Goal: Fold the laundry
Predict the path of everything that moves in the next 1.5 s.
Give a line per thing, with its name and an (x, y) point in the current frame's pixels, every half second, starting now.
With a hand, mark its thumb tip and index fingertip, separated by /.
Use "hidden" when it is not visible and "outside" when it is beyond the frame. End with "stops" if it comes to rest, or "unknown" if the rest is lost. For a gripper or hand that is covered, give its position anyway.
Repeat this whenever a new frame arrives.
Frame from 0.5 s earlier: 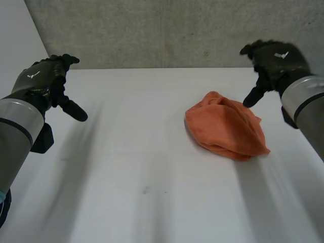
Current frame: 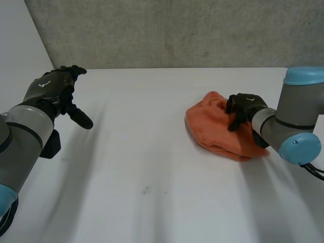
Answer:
orange towel: (226, 128) (183, 145) (175, 168) (178, 166)
left hand: (90, 126)/(85, 71) (87, 118)/(81, 60) (104, 154)/(115, 105) (121, 196)/(139, 151)
right hand: (230, 129)/(228, 111) (146, 167)/(134, 152) (210, 160)/(188, 118) (213, 155)/(203, 136)

